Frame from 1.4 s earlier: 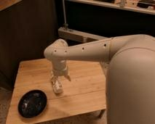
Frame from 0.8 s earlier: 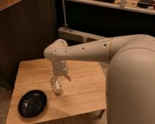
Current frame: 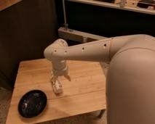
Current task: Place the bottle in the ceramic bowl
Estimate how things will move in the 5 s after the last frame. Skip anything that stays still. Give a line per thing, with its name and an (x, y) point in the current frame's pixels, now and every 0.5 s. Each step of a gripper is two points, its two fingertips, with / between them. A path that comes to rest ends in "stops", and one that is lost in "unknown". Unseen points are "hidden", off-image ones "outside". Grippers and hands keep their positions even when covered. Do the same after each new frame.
robot's right gripper: (55, 80)/(70, 79) (55, 80)/(70, 79) (52, 77)/(67, 76) (46, 75)/(60, 72) (46, 77)/(59, 73) (47, 80)/(60, 76) (48, 81)/(60, 77) (48, 83)/(60, 79) (48, 84)/(60, 80) (47, 85)/(60, 81) (47, 86)/(60, 82)

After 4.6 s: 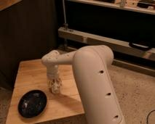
white plastic bottle: (55, 84) (55, 83) (55, 83) (51, 78) (44, 78) (36, 83) (32, 91) (31, 95) (33, 97) (34, 99) (34, 100)
robot's right gripper: (47, 85)/(60, 81) (48, 86)/(60, 82) (52, 84)/(56, 82) (51, 80)/(52, 79) (44, 79)/(45, 78) (36, 83)/(37, 83) (29, 91)/(30, 91) (30, 95)/(31, 95) (32, 99)/(33, 97) (29, 103)/(37, 94) (28, 103)/(39, 89)

